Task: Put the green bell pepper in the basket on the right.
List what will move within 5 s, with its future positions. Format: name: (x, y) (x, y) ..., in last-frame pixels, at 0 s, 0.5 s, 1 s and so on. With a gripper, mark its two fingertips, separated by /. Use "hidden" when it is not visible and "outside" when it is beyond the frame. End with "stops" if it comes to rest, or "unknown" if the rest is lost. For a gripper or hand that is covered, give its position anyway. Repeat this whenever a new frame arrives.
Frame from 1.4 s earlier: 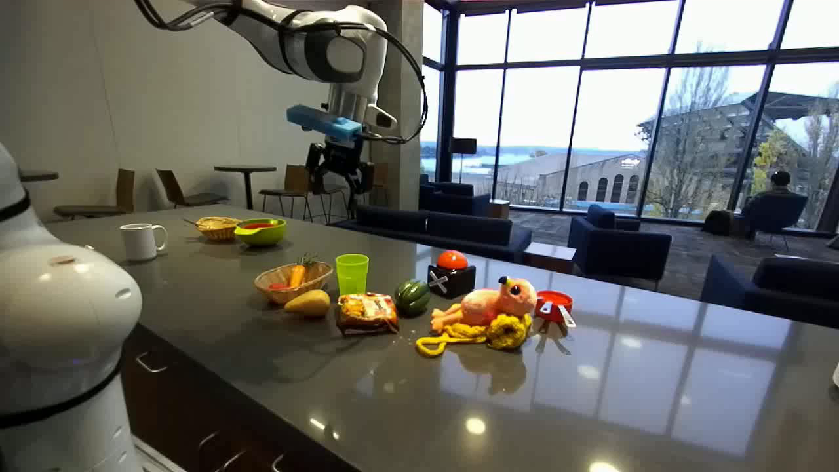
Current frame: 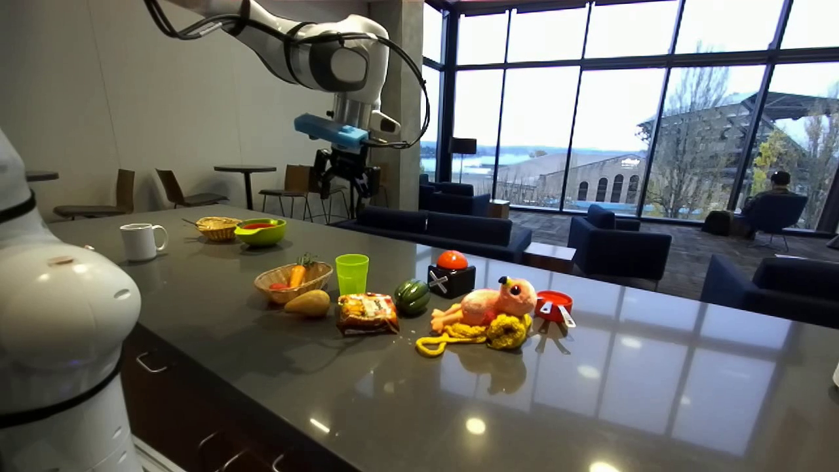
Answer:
gripper: (358, 214)/(326, 201) (380, 228)/(348, 217) (408, 237)/(378, 228) (414, 238)/(384, 230) (414, 238)/(384, 230) (417, 246)/(389, 240) (430, 259)/(401, 255) (432, 269)/(404, 265) (431, 277)/(403, 273) (429, 285)/(400, 281) (433, 288)/(406, 286)

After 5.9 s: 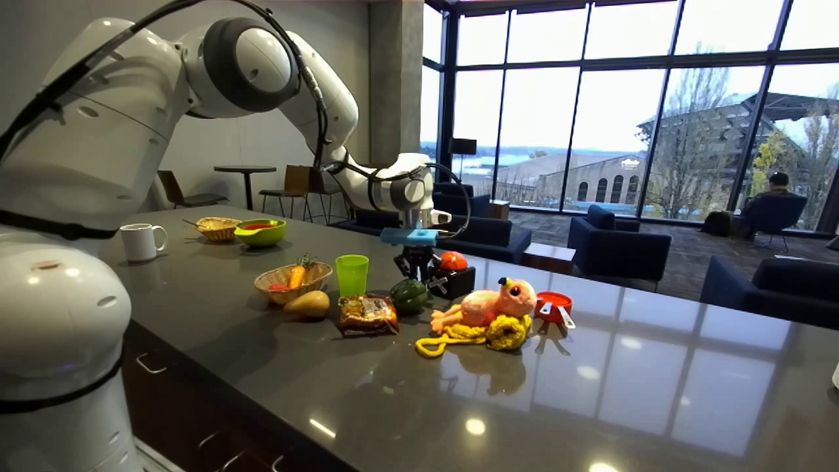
green bell pepper: (409, 296) (407, 295) (407, 292) (410, 288) (409, 287) (407, 286) (409, 283) stops
gripper: (422, 291)/(416, 290) (420, 287)/(414, 287) (420, 278)/(414, 277) (421, 270)/(415, 269) (418, 269)/(411, 268) (412, 267)/(406, 266) (412, 262)/(406, 261) (412, 259)/(404, 259) (419, 254)/(396, 253) stops

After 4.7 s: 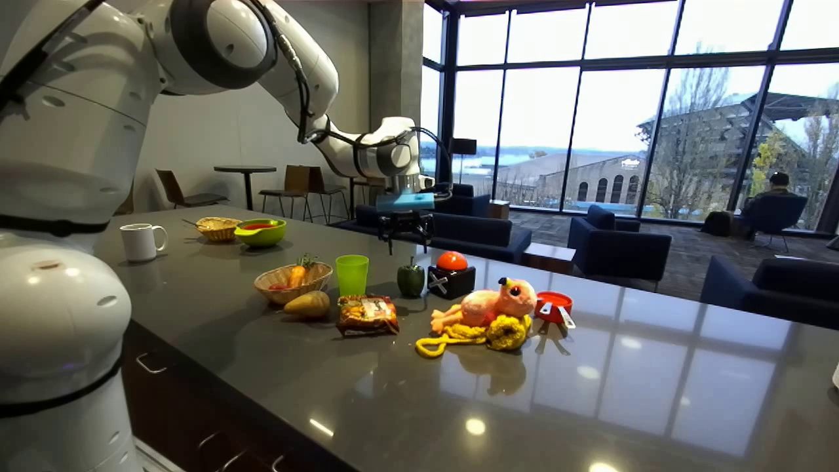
green bell pepper: (412, 279) (412, 279) (412, 279) (411, 279) (411, 278) (410, 268) (404, 249) (394, 233) (380, 224) (365, 222) (349, 226)
gripper: (423, 252)/(392, 254) (424, 251)/(393, 254) (422, 255)/(397, 258) (414, 260)/(407, 261) (413, 258)/(410, 259) (413, 250)/(410, 251) (408, 230)/(405, 230) (400, 213)/(397, 213) (386, 205)/(383, 205) (371, 204)/(369, 204) (358, 209)/(355, 209)

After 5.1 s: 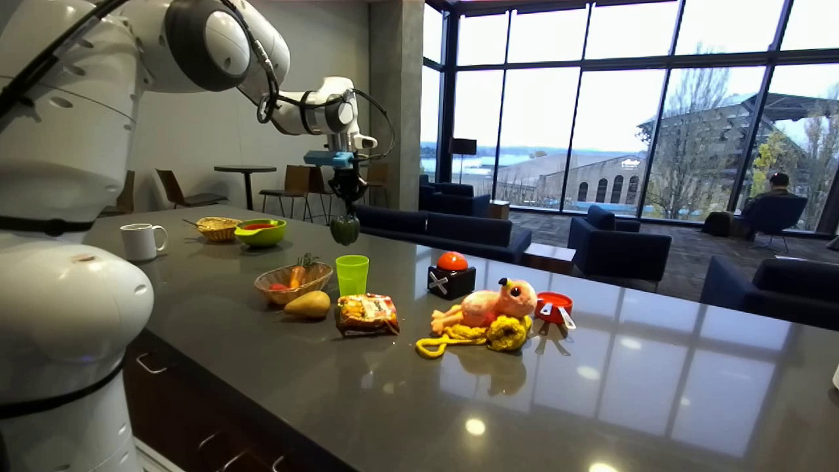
green bell pepper: (345, 228) (316, 236) (303, 249) (294, 260) (289, 266) (290, 269) stops
gripper: (352, 211)/(350, 211) (325, 218)/(322, 217) (313, 232)/(310, 232) (304, 241)/(302, 241) (300, 249)/(298, 248) (299, 251)/(297, 251) (302, 252)/(292, 249) (307, 250)/(290, 244) (310, 253)/(290, 245) (309, 263)/(289, 254) (300, 267)/(278, 258)

